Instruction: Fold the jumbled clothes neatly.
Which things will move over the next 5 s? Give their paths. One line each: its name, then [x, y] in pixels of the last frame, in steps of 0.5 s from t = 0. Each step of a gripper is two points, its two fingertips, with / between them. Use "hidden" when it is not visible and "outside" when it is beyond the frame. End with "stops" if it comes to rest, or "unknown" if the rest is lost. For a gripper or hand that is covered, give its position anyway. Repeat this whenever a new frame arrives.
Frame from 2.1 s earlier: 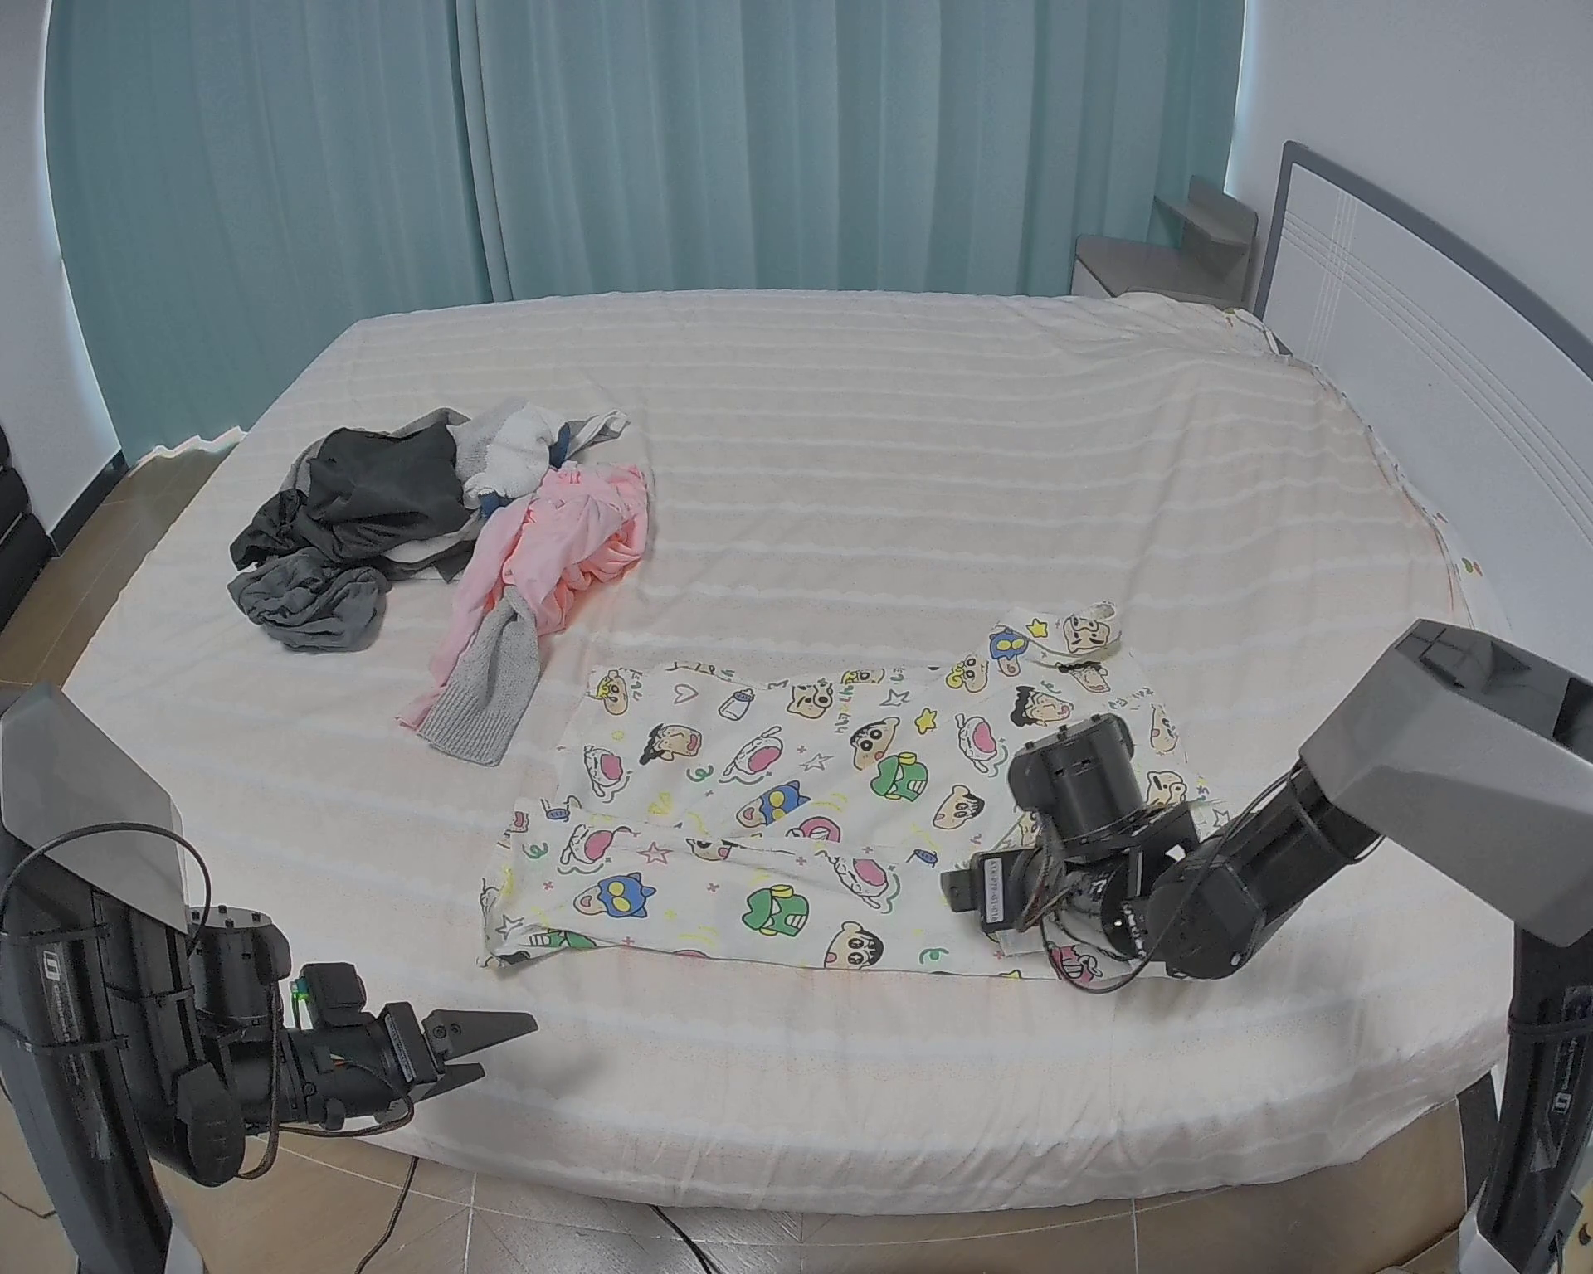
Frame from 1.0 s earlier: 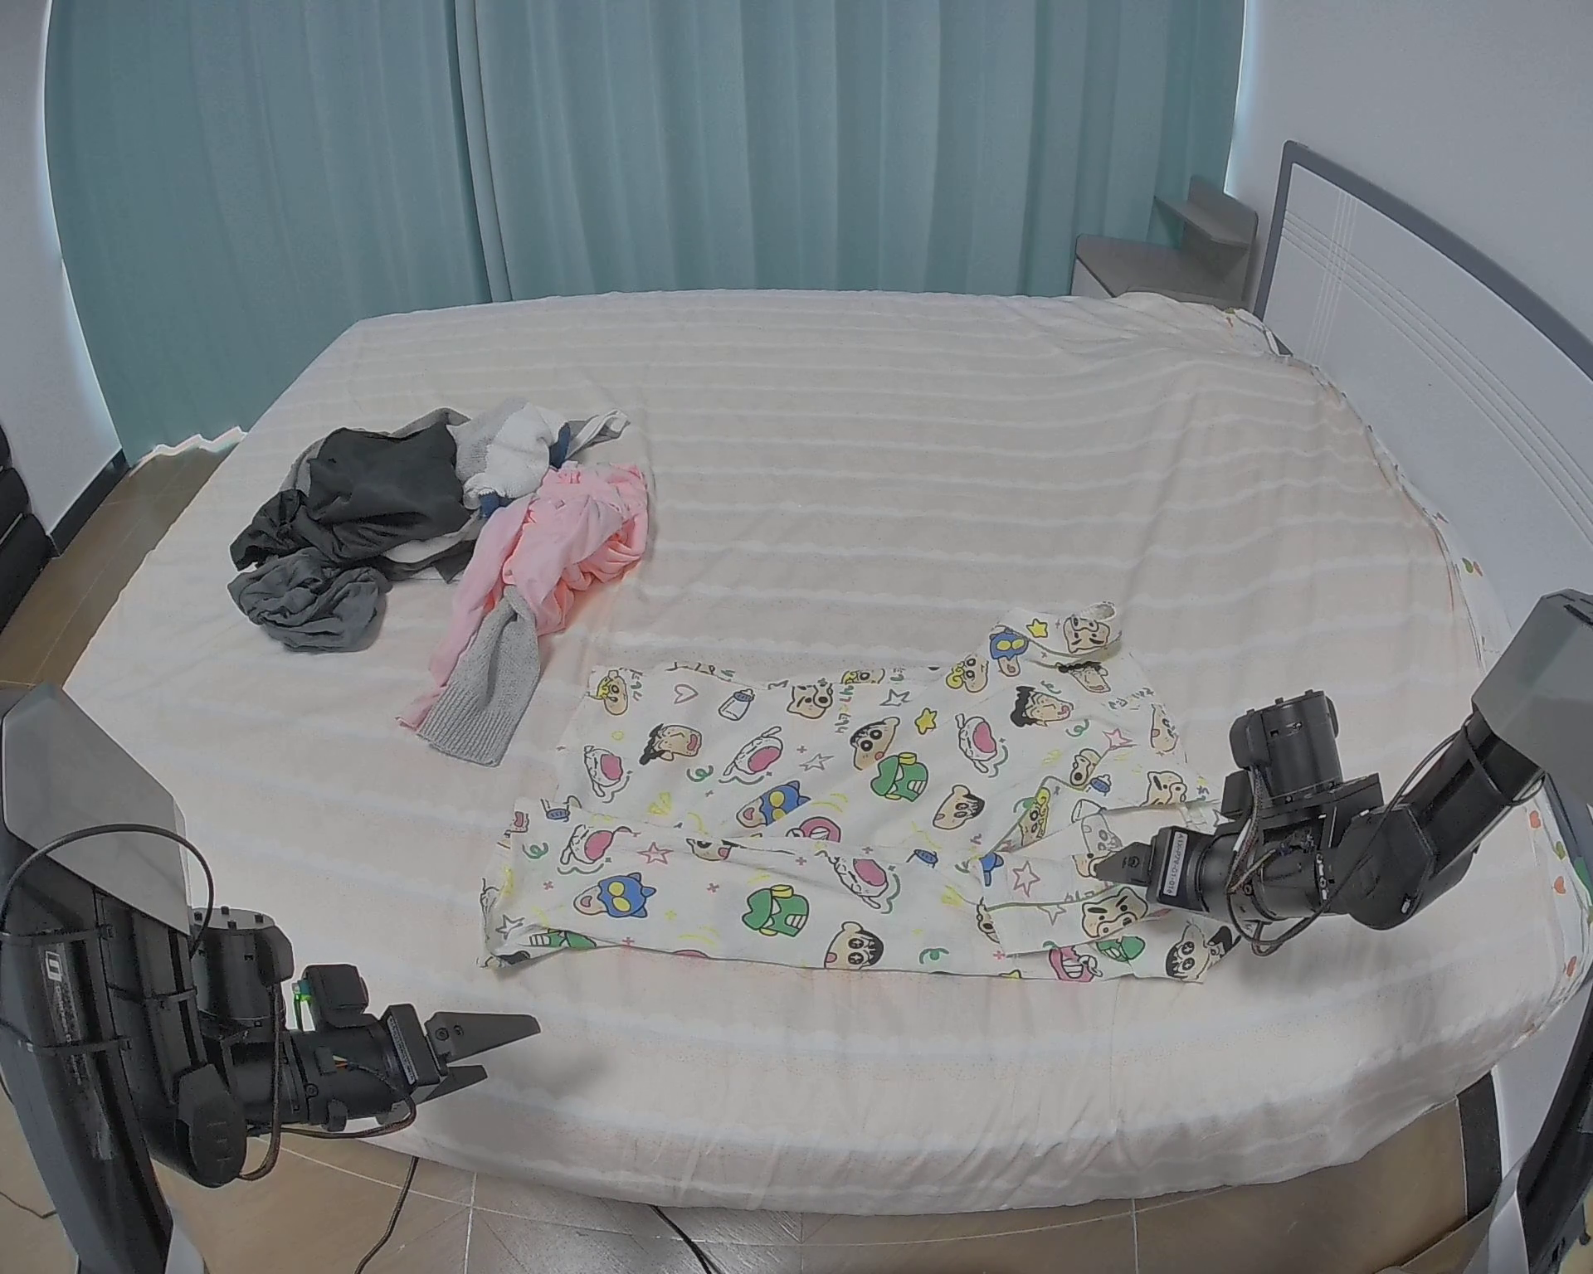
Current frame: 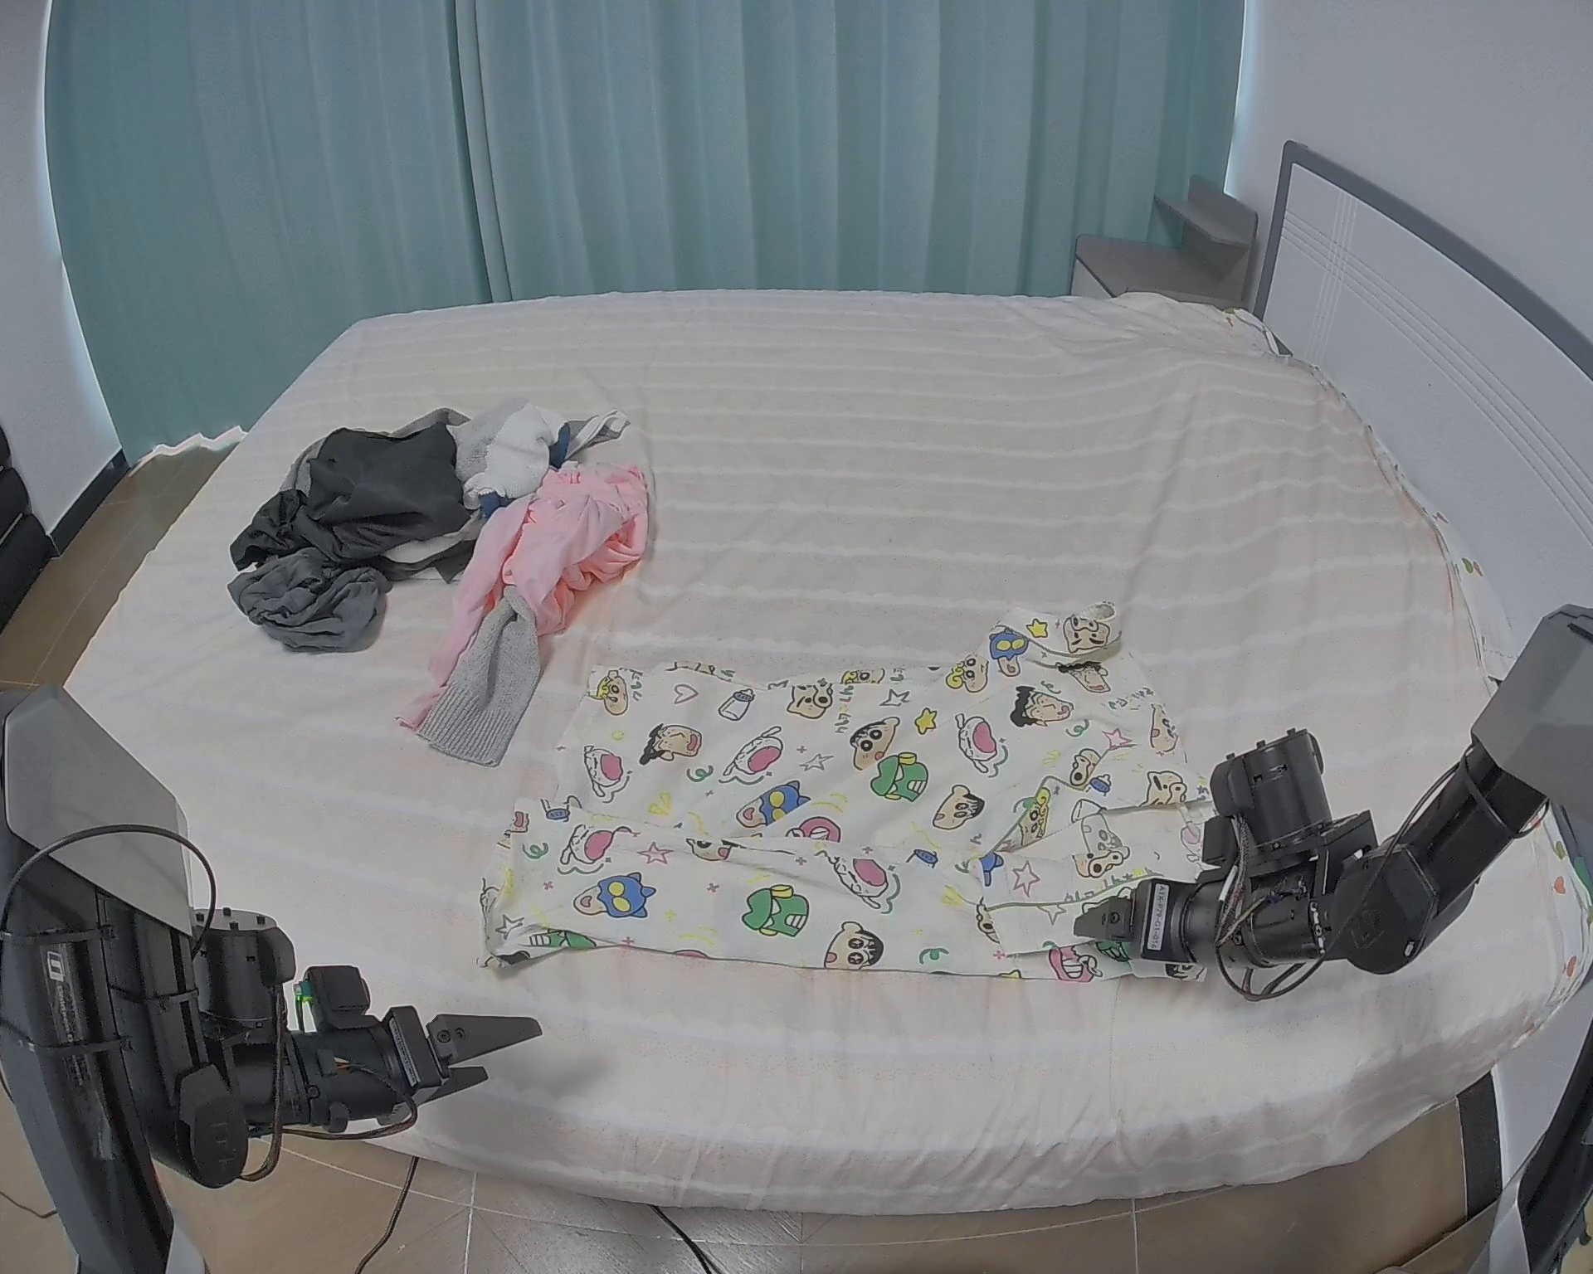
robot's right gripper: [1077, 911]/[1180, 925] [1140, 934]/[1234, 915] [1162, 950]/[1244, 901] [1166, 946]/[1223, 912] [1209, 914]/[1213, 912] [1202, 923]/[1225, 909] [1152, 950]/[1231, 902] [1170, 939]/[1188, 928] [1195, 911]/[1199, 909] [1211, 918]/[1214, 916] [1212, 924]/[1220, 918]

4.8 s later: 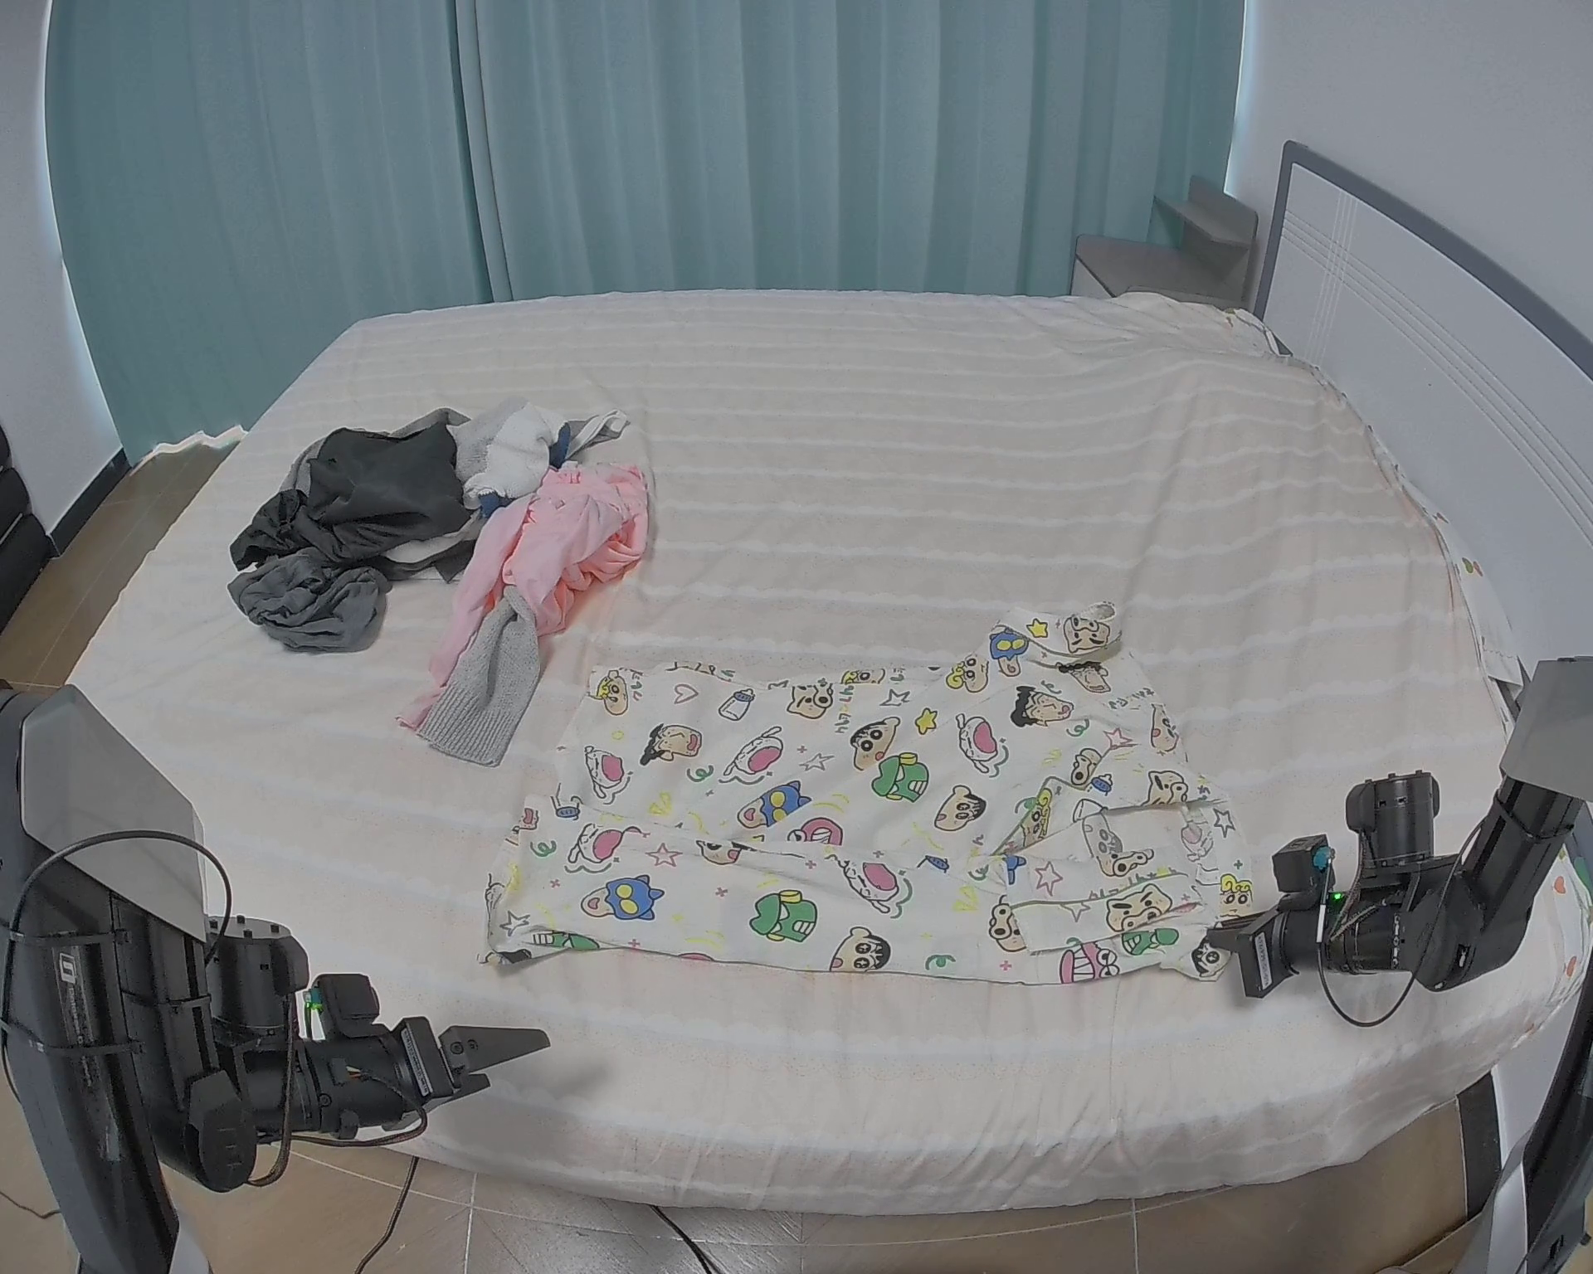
robot's right gripper: [1211, 921]/[1215, 918] [1188, 930]/[1263, 882] [1125, 899]/[1210, 902] [1050, 914]/[1143, 938] [1049, 904]/[1142, 932] [1070, 873]/[1162, 906] [1105, 900]/[1109, 902] [1094, 914]/[1098, 915] [1103, 949]/[1108, 950] [1089, 958]/[1123, 962] [1098, 948]/[1200, 962]

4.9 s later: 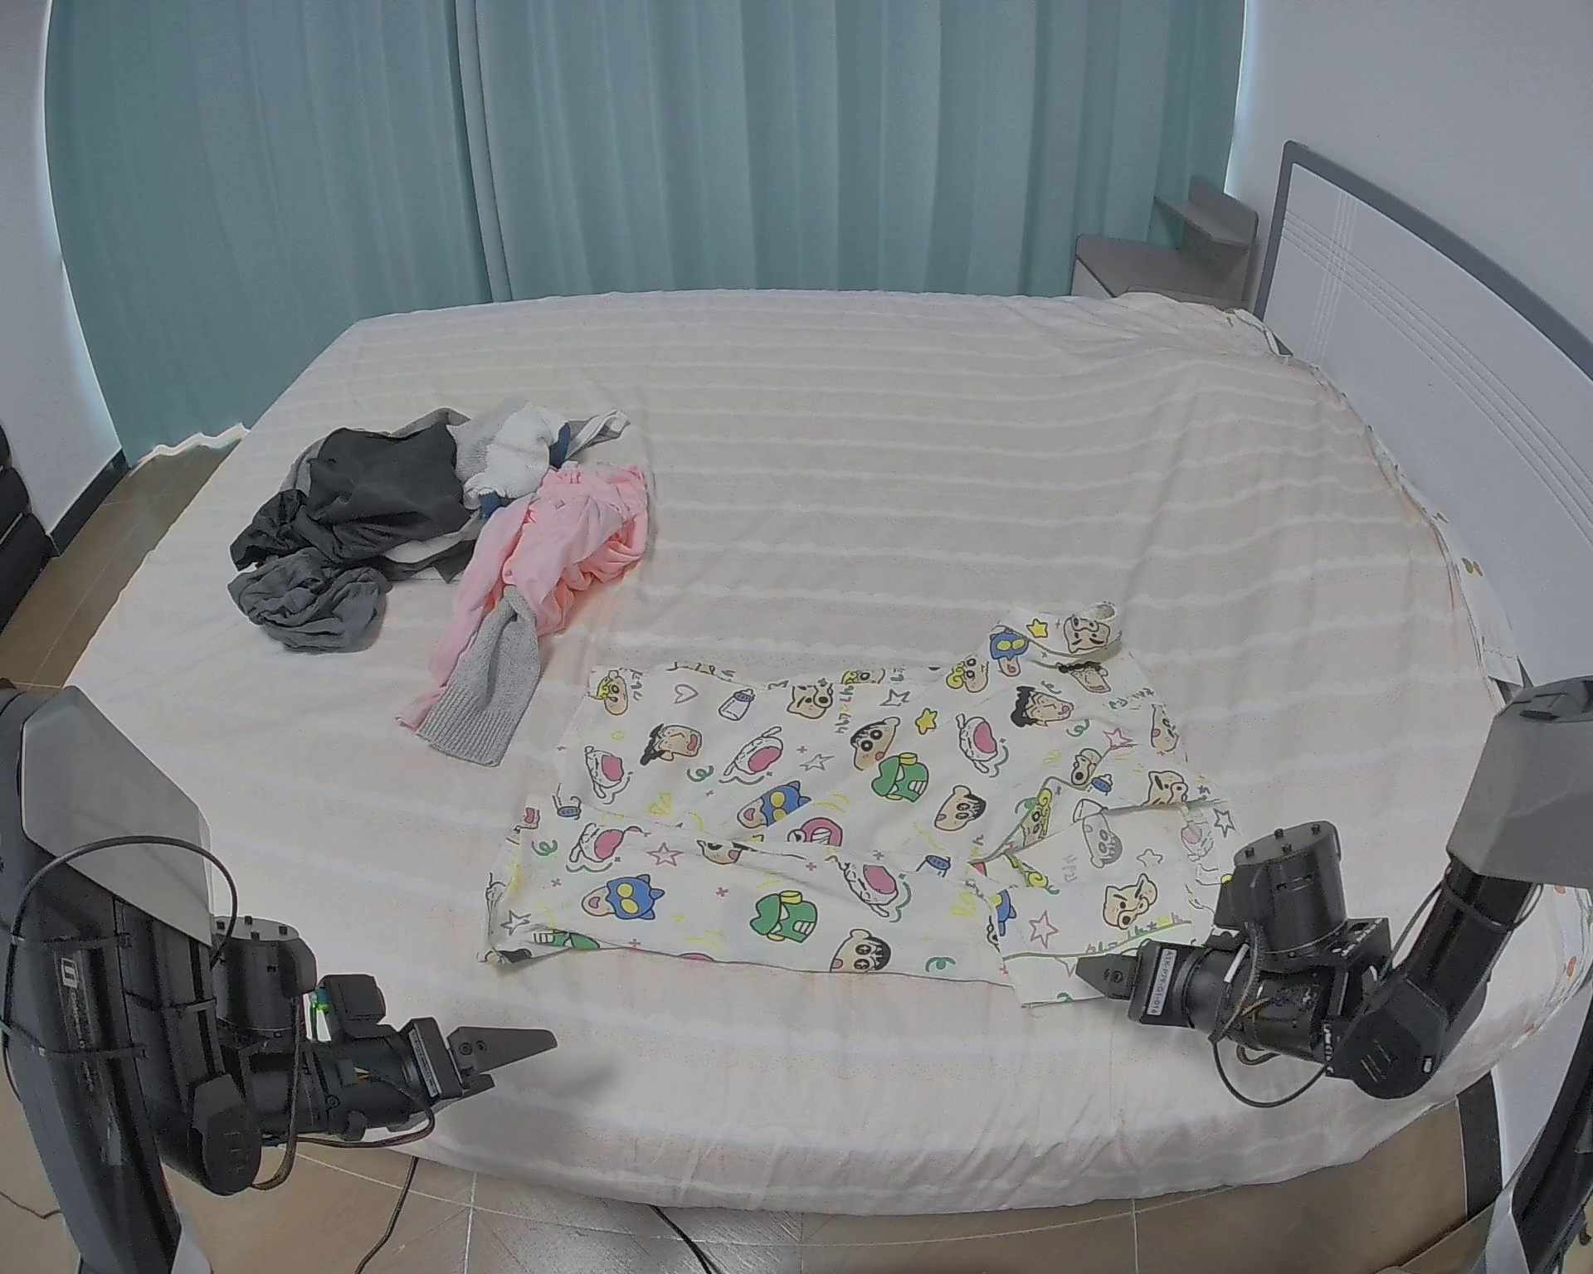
robot's left gripper: [488, 1078]/[545, 1040] [495, 997]/[571, 934] [547, 953]/[619, 884] [546, 927]/[620, 862] [541, 943]/[622, 882] [557, 950]/[639, 889] [552, 947]/[640, 892] [534, 922]/[617, 870] [550, 893]/[554, 890] [540, 907]/[544, 904] [539, 909]/[544, 906]
robot's right gripper: [1082, 949]/[1185, 963] [1135, 914]/[1234, 932] [1178, 910]/[1271, 930] [1185, 907]/[1277, 928] [1189, 906]/[1281, 928] [1187, 913]/[1279, 935] [1184, 921]/[1276, 942] [1183, 924]/[1274, 949] [1170, 973]/[1258, 1004] [1136, 960]/[1226, 992] [1135, 930]/[1223, 968]

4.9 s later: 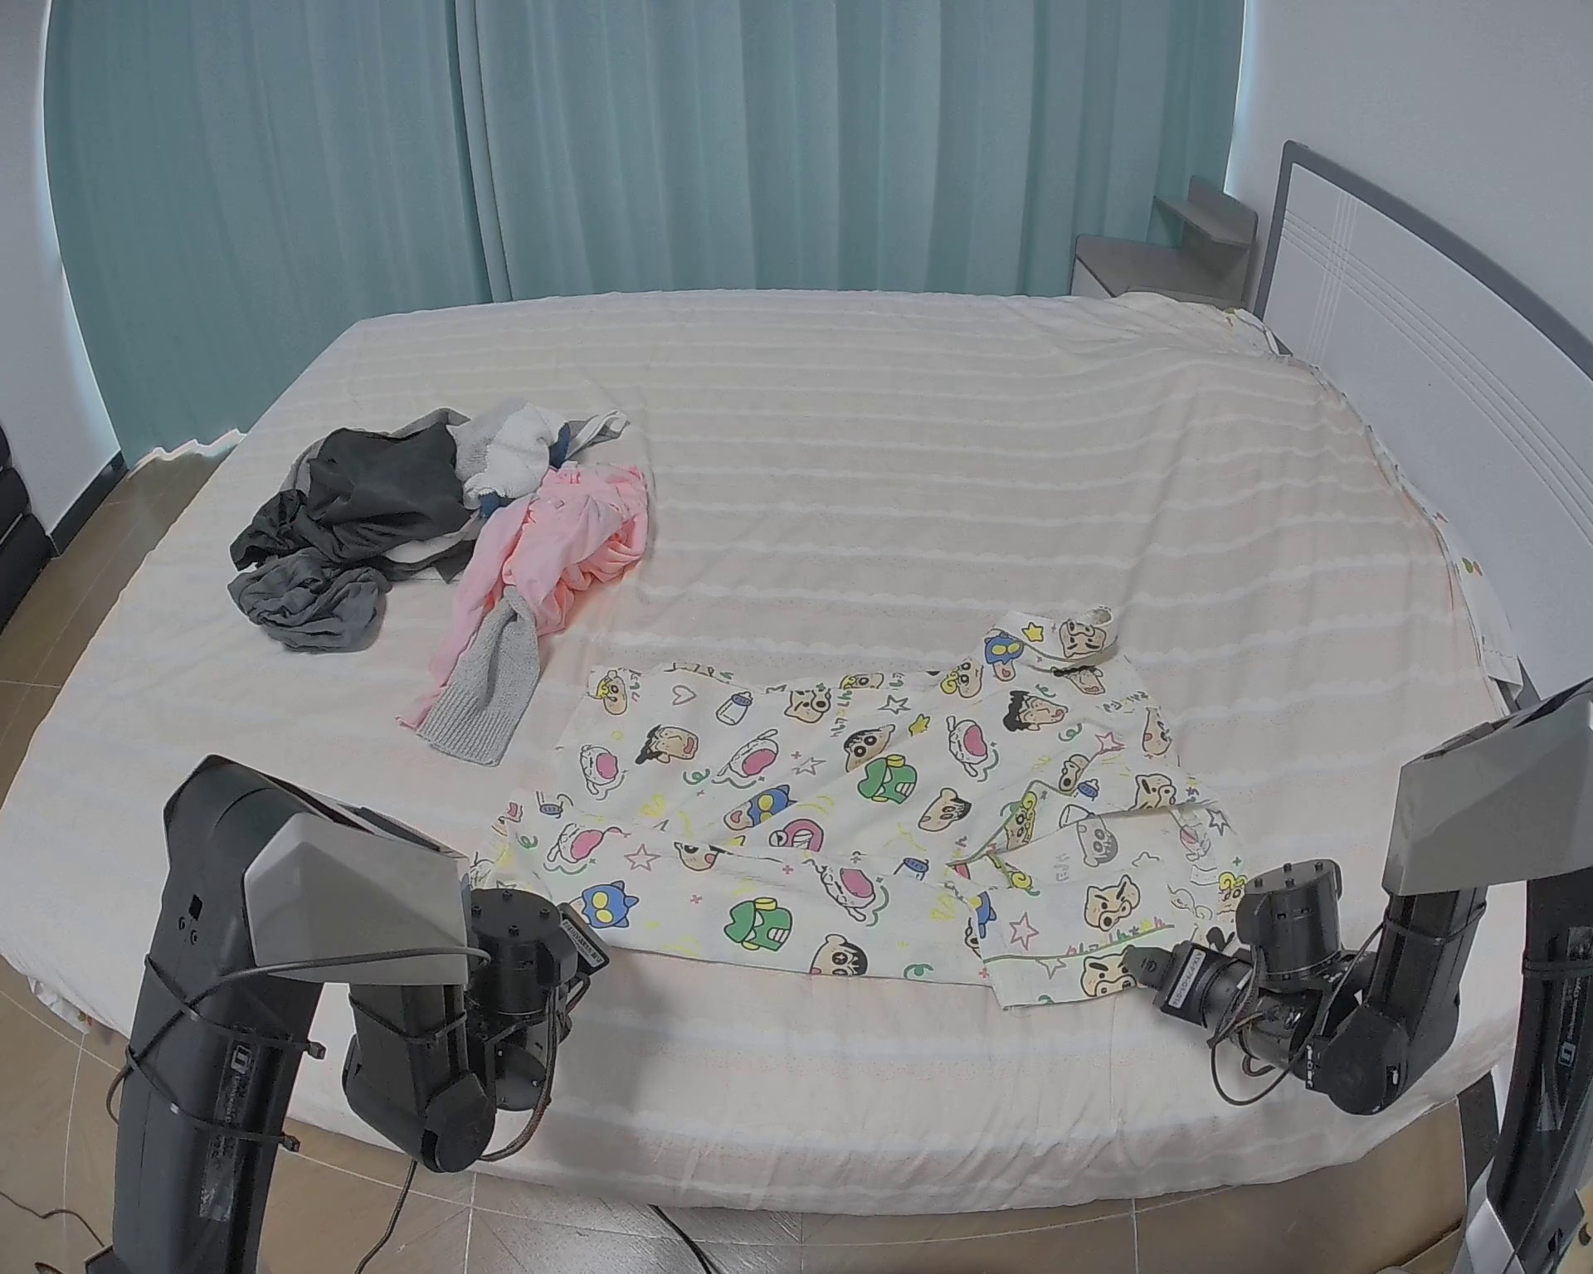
white cartoon-print shirt: [864, 821] [864, 821] [864, 821] [861, 831] [859, 859] [863, 881] [862, 886] [864, 886] [864, 886] [865, 913] [866, 983]
robot's left gripper: [539, 909]/[544, 906] [540, 909]/[544, 906] [539, 910]/[544, 907] [533, 926]/[537, 924] [520, 953]/[525, 951] [528, 973]/[533, 971] [521, 980]/[536, 974] [466, 984]/[574, 956] [425, 859]/[544, 828] [437, 770]/[555, 726] [455, 785]/[570, 749]
robot's right gripper: [1131, 941]/[1220, 977] [1131, 910]/[1217, 950] [1131, 909]/[1195, 938] [1158, 927]/[1165, 930] [1177, 971]/[1184, 973] [1185, 1013]/[1193, 1015] [1182, 1017]/[1189, 1018] [1144, 995]/[1241, 1015] [1186, 926]/[1284, 947] [1200, 895]/[1297, 919] [1202, 893]/[1299, 918]

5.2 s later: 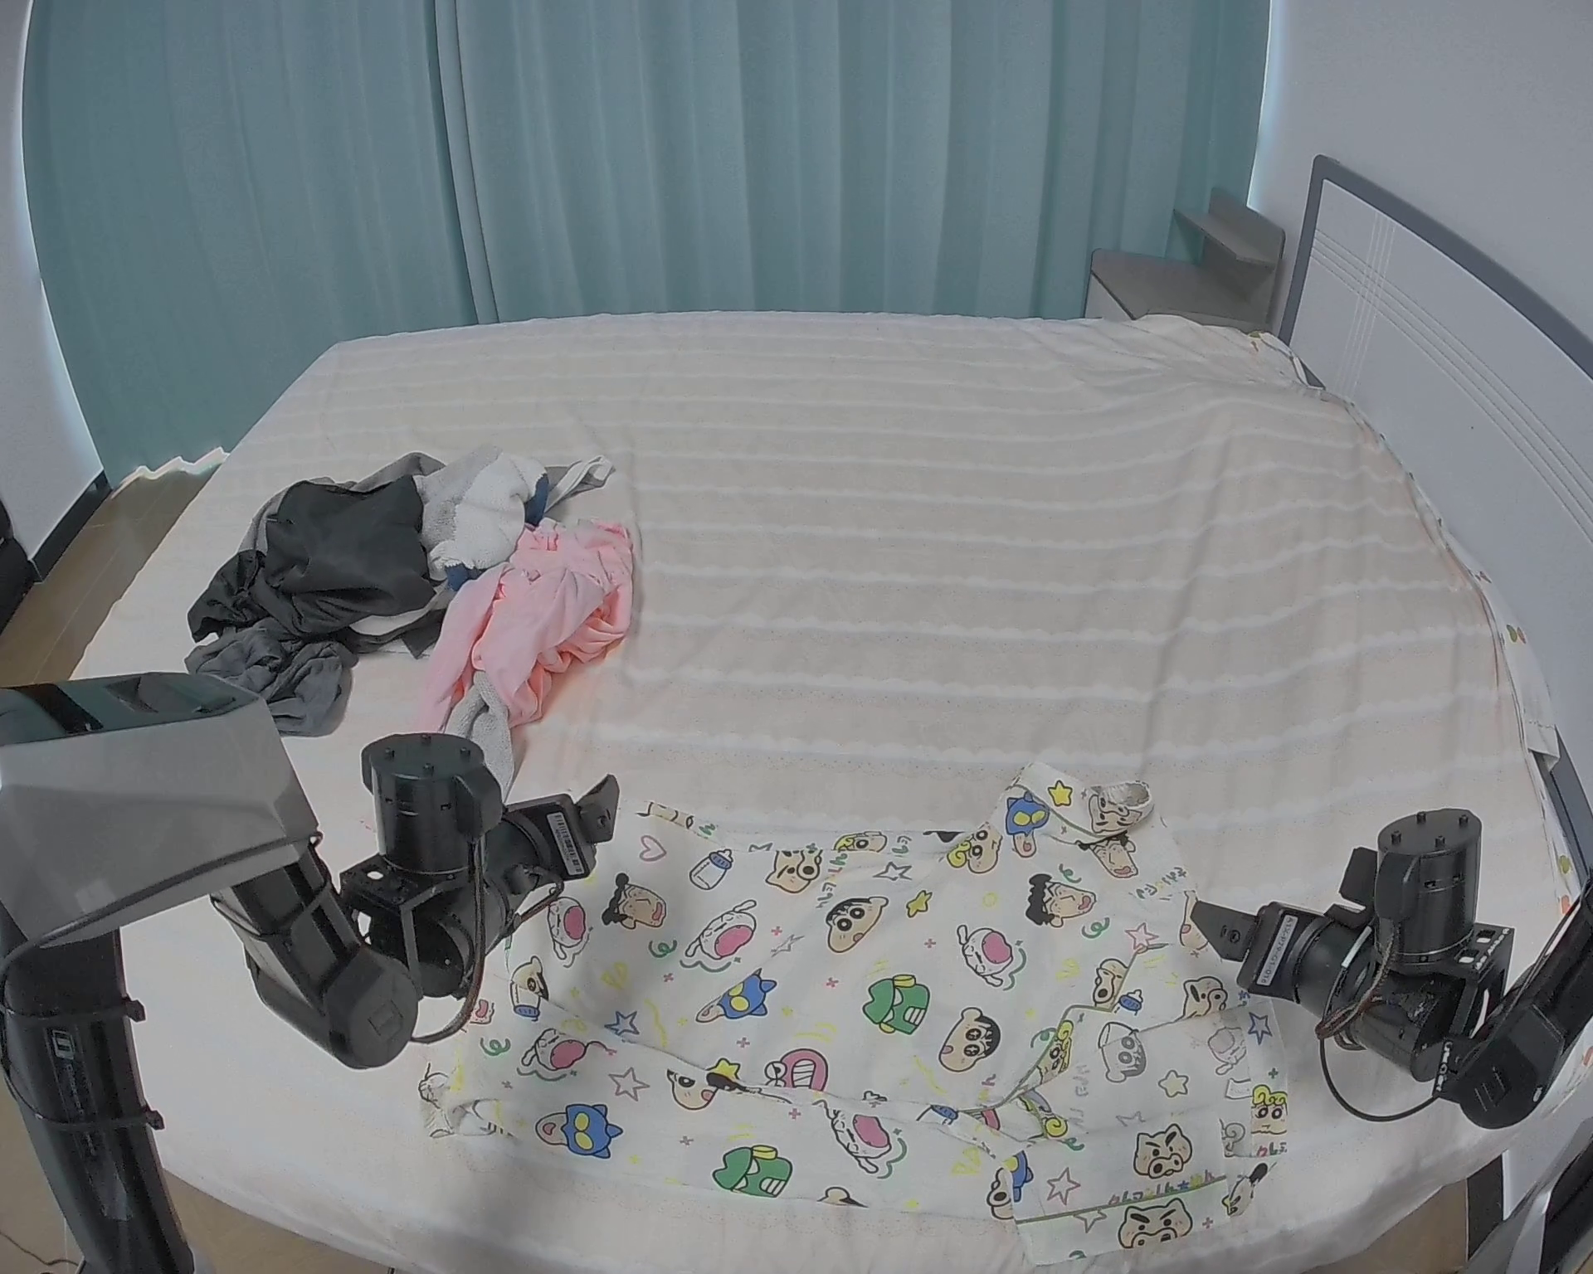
robot's left gripper: [485, 804]/[598, 778] [513, 754]/[608, 739] [529, 803]/[615, 809] [538, 826]/[622, 842] [551, 828]/[635, 845] [566, 836]/[643, 851] [580, 833]/[585, 834] [559, 795]/[564, 796] stops
robot's right gripper: [1202, 893]/[1298, 918] [1211, 892]/[1308, 914] [1216, 905]/[1313, 923] [1214, 908]/[1311, 927] [1205, 918]/[1303, 934] [1201, 921]/[1300, 936] [1189, 886]/[1290, 887] [1134, 817]/[1225, 811] [1019, 896]/[1109, 886] [983, 837]/[1075, 838] [990, 644]/[1081, 668]

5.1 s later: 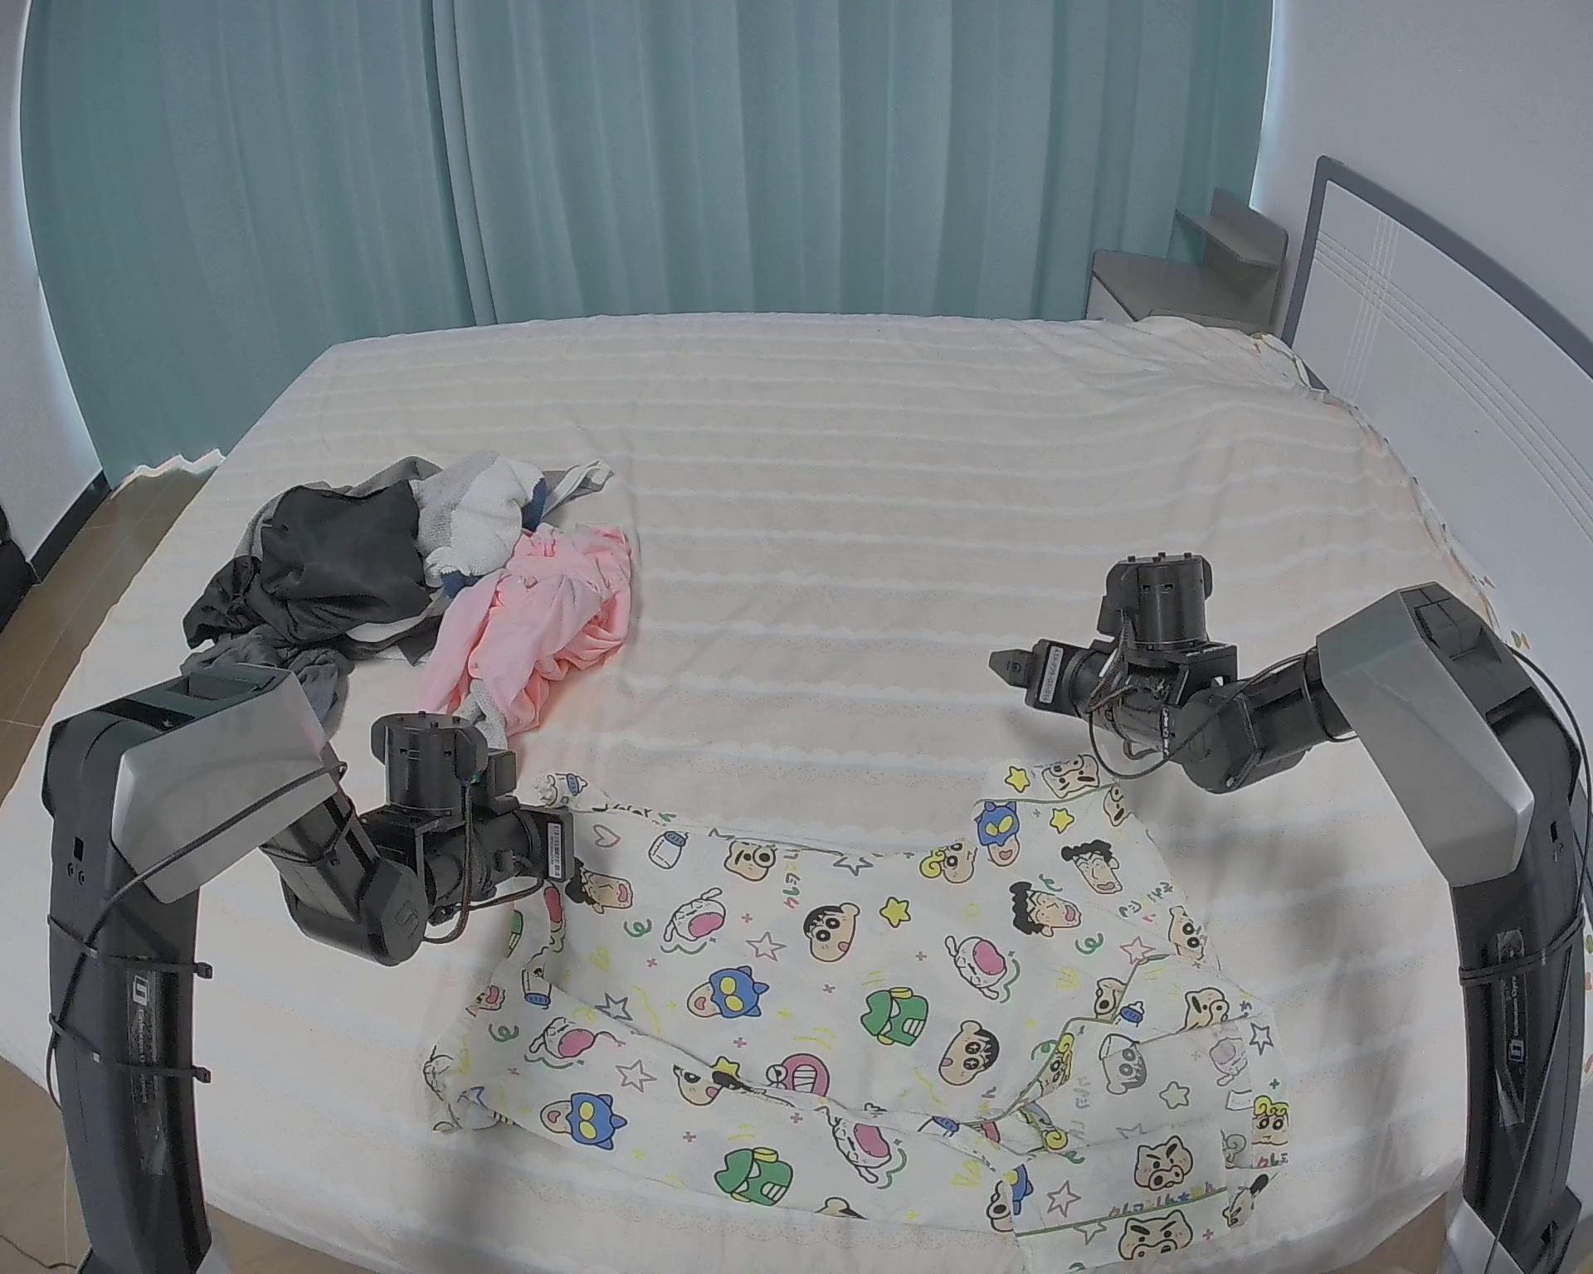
white cartoon-print shirt: [861, 1018] [861, 1018] [861, 1018] [861, 1018] [861, 1018] [860, 1018] [858, 1016] [856, 1008] [856, 993] [857, 982] [859, 999]
robot's left gripper: [551, 806]/[556, 807] [549, 808]/[554, 809] [549, 806]/[553, 806] [548, 810]/[553, 811] [544, 810]/[549, 810] [543, 810]/[548, 811] [541, 811]/[546, 812] [534, 791]/[539, 792] [531, 785]/[536, 786] [523, 767]/[528, 768] [525, 781]/[530, 783]
robot's right gripper: [997, 646]/[1088, 666] [1104, 738]/[1187, 742] [1096, 784]/[1174, 787] [1067, 816]/[1147, 816] [1058, 837]/[1139, 835] [1035, 848]/[1117, 843] [1081, 830]/[1086, 830] [1106, 796]/[1109, 797] [1124, 765]/[1127, 765] [1131, 760]/[1134, 761] [1146, 808]/[1149, 809]

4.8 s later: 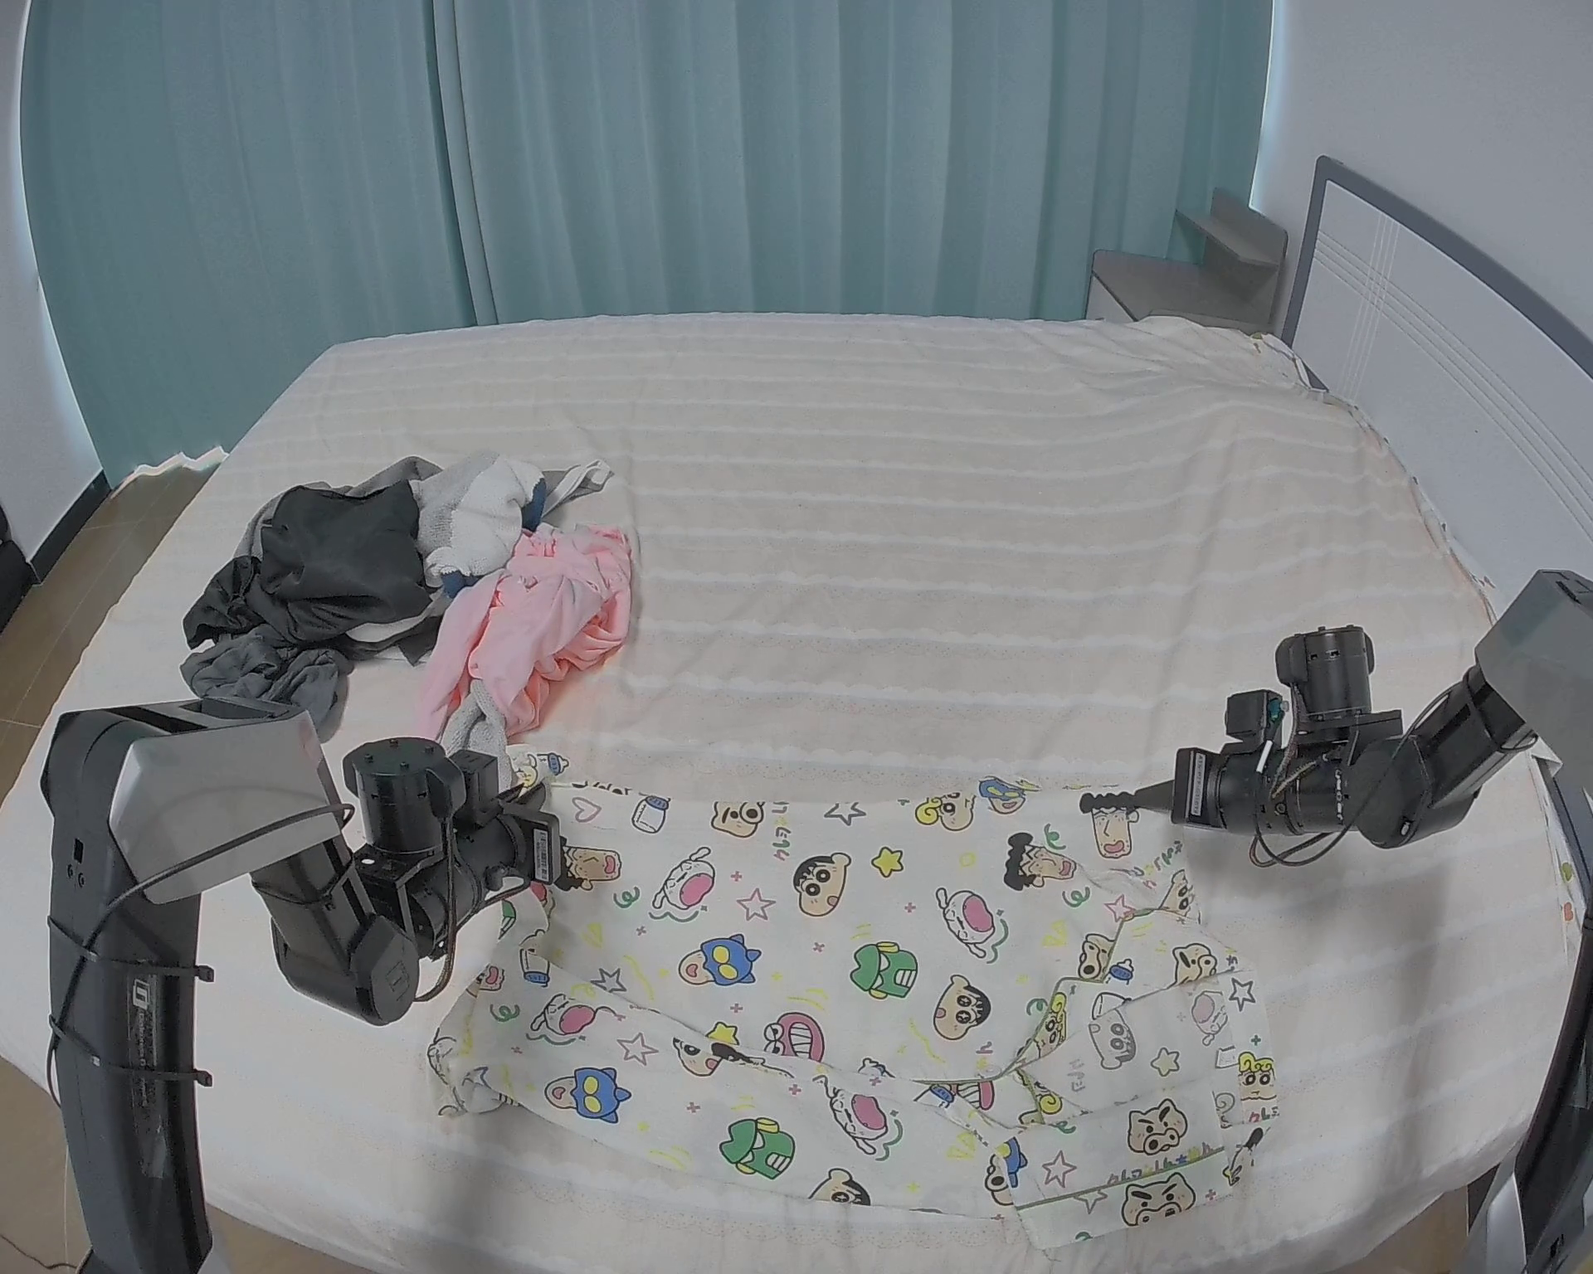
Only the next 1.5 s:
white cartoon-print shirt: [859, 988] [860, 1015] [861, 1041] [861, 1058]
robot's left gripper: [528, 784]/[533, 785] [521, 815]/[526, 816] [525, 893]/[530, 895] [537, 952]/[542, 954]
robot's right gripper: [1137, 783]/[1140, 784] [1162, 863]/[1165, 863] [1175, 955]/[1178, 954] [1177, 1014]/[1180, 1012]

